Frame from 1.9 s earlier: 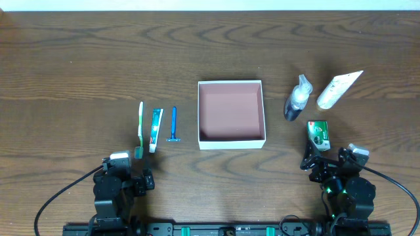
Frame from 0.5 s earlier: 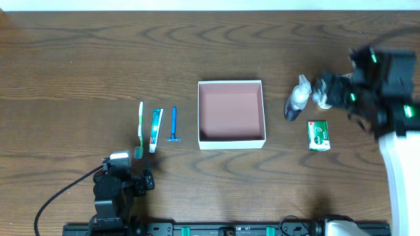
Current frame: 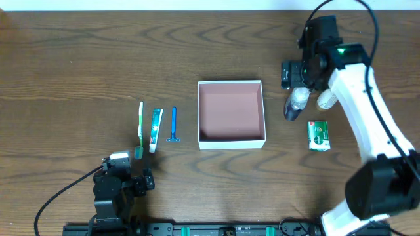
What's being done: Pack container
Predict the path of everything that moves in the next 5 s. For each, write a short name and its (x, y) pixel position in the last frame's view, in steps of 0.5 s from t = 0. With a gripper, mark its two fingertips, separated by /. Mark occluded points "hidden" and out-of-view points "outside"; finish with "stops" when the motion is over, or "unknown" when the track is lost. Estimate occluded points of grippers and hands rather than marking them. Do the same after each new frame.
clear pump bottle with dark liquid: (298, 99) (298, 99) (298, 98) (277, 90) (231, 87) (207, 96) stops
white cream tube: (337, 90) (337, 90) (337, 90) (337, 90) (337, 90) (337, 90) hidden (337, 90) (334, 87) (313, 77) (274, 73)
robot's right gripper: (284, 80)/(314, 81) (289, 91)/(312, 94) (293, 93)/(305, 95) (283, 73)/(297, 74) (218, 93)/(231, 91) (197, 97)/(225, 93) (260, 68)/(296, 69) (342, 63)/(369, 81) (330, 76)/(341, 83) (321, 81)/(321, 81) (283, 69)/(283, 69)

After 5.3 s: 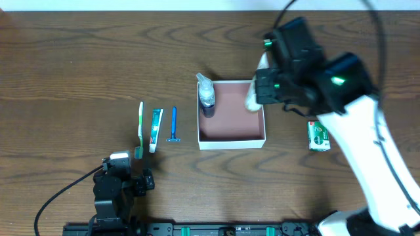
white cream tube: (257, 84) (241, 93) (237, 94) stops
green soap box: (318, 136) (318, 136) (318, 136) (318, 136) (318, 136) (318, 136) (318, 135) (317, 132) (289, 119) (264, 115) (253, 117)
robot's right gripper: (263, 86)/(263, 86) (240, 86)/(240, 86) (229, 81)/(246, 80) (282, 71)/(316, 74) (309, 104)/(337, 113) (307, 125)/(331, 129) (305, 131)/(324, 132) (306, 137)/(322, 139) (283, 103)/(300, 103) (245, 112)/(261, 112) (242, 110)/(261, 111)

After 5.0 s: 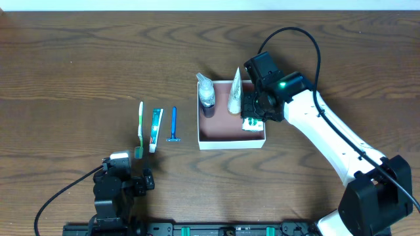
green soap box: (253, 117) (246, 123) stops
green and white toothbrush: (140, 130) (140, 130) (140, 130) (140, 130) (140, 130) (140, 130) (140, 130) (140, 131) (139, 131) (151, 122) hidden
robot's left gripper: (112, 162)/(146, 161) (112, 162)/(146, 161) (112, 162)/(146, 161) (113, 156)/(147, 154) (113, 137)/(147, 135) (125, 124)/(154, 126) (122, 123)/(143, 123) (130, 128)/(144, 128) (142, 133)/(142, 133) (146, 108)/(146, 108) (221, 122)/(221, 123)
robot's right gripper: (242, 110)/(261, 111) (255, 105)/(282, 109) (329, 80)/(358, 100) stops

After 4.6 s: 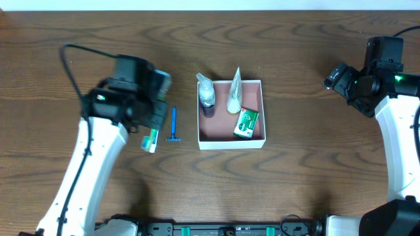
green and white toothbrush: (156, 119) hidden hidden (224, 132) (224, 132) (224, 132) (224, 132) (224, 132) hidden hidden (222, 130)
teal toothpaste tube: (156, 130) (156, 130) (156, 130) (156, 130) (156, 130) (155, 131) (154, 132) (165, 114) (201, 125) (230, 136) (229, 139)
robot's left gripper: (159, 111)/(160, 111) (230, 121)/(230, 123) (234, 112)/(235, 131) (169, 109)/(185, 126) (140, 124)/(162, 127) (149, 127)/(162, 129) (152, 133)/(156, 134) (166, 113)/(167, 113) (230, 122)/(230, 123) (224, 116)/(232, 135) (151, 107)/(171, 113)

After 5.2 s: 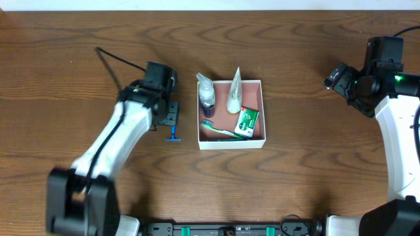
blue razor: (173, 125) (173, 125) (172, 127) (171, 125) (176, 104) hidden hidden (220, 125) stops
robot's left gripper: (155, 112)/(173, 116) (166, 121)/(178, 124) (172, 123)/(174, 123) (166, 118)/(167, 118) (203, 104)/(203, 104) (233, 121)/(234, 126) (197, 105)/(208, 123) (117, 102)/(155, 113) (99, 100)/(141, 106) (102, 142)/(139, 144) (116, 158)/(149, 160)

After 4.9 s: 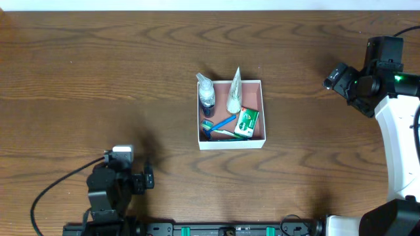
robot's right gripper: (330, 80)/(358, 101) (330, 80)/(358, 101) (330, 80)/(358, 101) (330, 80)/(358, 101) (310, 103)/(346, 110) (300, 149)/(334, 150) (298, 152)/(332, 152) (297, 156)/(330, 156) stops

